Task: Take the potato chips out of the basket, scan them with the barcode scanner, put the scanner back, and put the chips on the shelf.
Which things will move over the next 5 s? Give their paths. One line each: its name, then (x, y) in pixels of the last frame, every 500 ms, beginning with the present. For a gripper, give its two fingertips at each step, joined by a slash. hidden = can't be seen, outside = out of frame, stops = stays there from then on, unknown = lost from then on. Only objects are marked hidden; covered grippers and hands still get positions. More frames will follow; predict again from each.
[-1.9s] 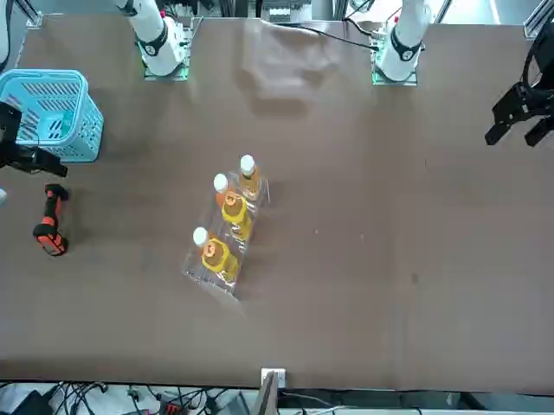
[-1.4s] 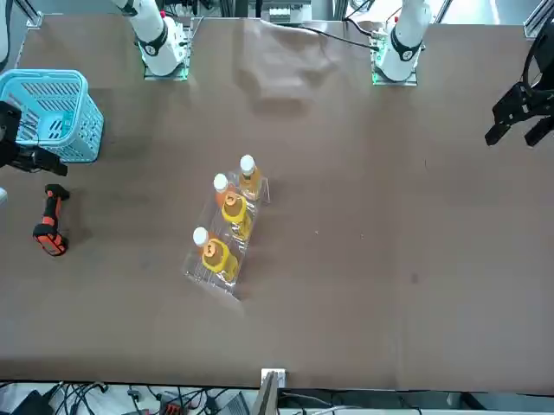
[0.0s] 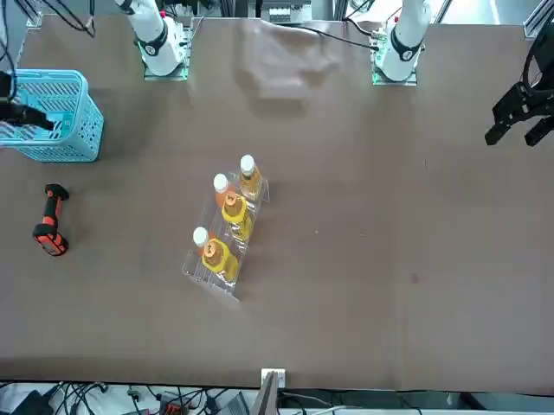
left gripper: (54, 128)/(47, 120) (51, 112)/(42, 104) (56, 114)/(41, 107) (62, 117)/(46, 113) (68, 120)/(51, 120) (71, 122)/(54, 123) (72, 122)/(55, 124) stops

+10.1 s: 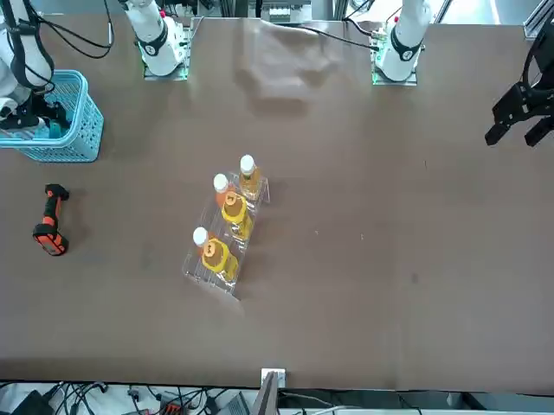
teal potato chip bag: (55, 126) (51, 124) (38, 119) (37, 131) (49, 146) (77, 170) (106, 194) (123, 205) (131, 207) (134, 204) (135, 202)
left gripper: (68, 126)/(49, 124) (63, 119)/(43, 118) (49, 112)/(29, 111) (46, 122)/(25, 122) (58, 136)/(36, 136) (87, 161)/(66, 161) (116, 187)/(96, 188) (133, 200)/(114, 200) (140, 203)/(122, 203) (143, 200)/(125, 201) (146, 197)/(127, 199)

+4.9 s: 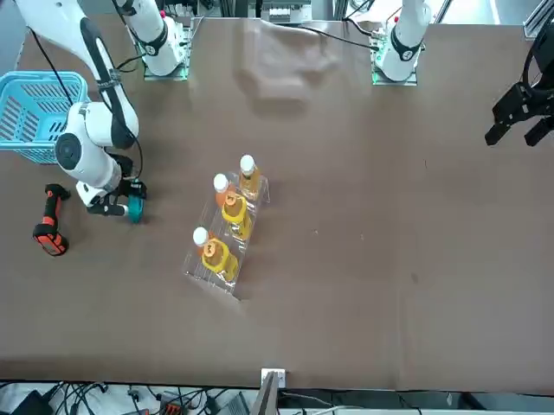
left gripper: (145, 197)/(127, 200) (148, 195)/(128, 199) (151, 194)/(128, 198) (139, 192)/(117, 197) (112, 191)/(94, 196) (85, 190)/(71, 196) (64, 184)/(42, 184) (68, 195)/(45, 196) (67, 200)/(44, 202) (67, 203)/(43, 205) (64, 205)/(44, 207)

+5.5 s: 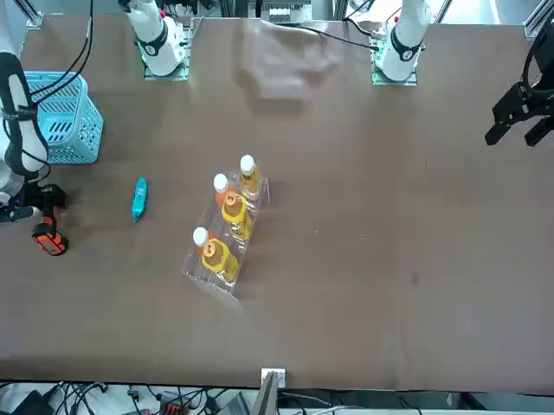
orange and black barcode scanner: (50, 222) (50, 222) (50, 224) (45, 227) (51, 224) (76, 215) (107, 203) (126, 186) (130, 171) (135, 163) (138, 161)
left gripper: (61, 207)/(45, 209) (59, 208)/(45, 210) (59, 210)/(45, 212) (53, 212)/(38, 214) (58, 207)/(43, 209) (83, 198)/(68, 199) (115, 187)/(101, 186) (134, 172)/(120, 170) (139, 158)/(125, 155) (145, 152)/(131, 149) (147, 150)/(133, 147)

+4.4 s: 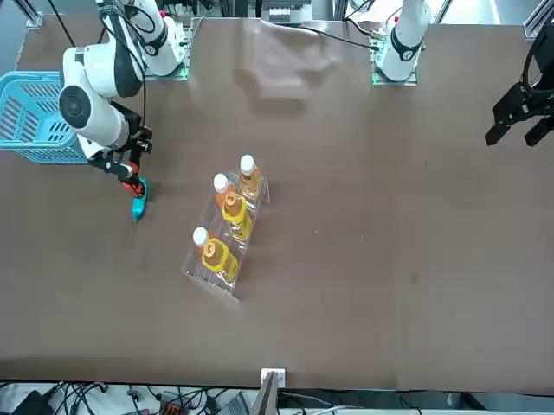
orange and black barcode scanner: (134, 164) (138, 161) (138, 161) (131, 166) (101, 182) (71, 197) (56, 208) (46, 218) (39, 225) (42, 226) (45, 227)
left gripper: (144, 152)/(130, 150) (147, 150)/(133, 147) (147, 150)/(133, 147) (140, 154)/(126, 151) (109, 167)/(95, 166) (79, 181)/(64, 181) (64, 192)/(48, 192) (52, 202)/(37, 202) (45, 209)/(29, 210) (48, 210)/(33, 211) (51, 211)/(36, 212)

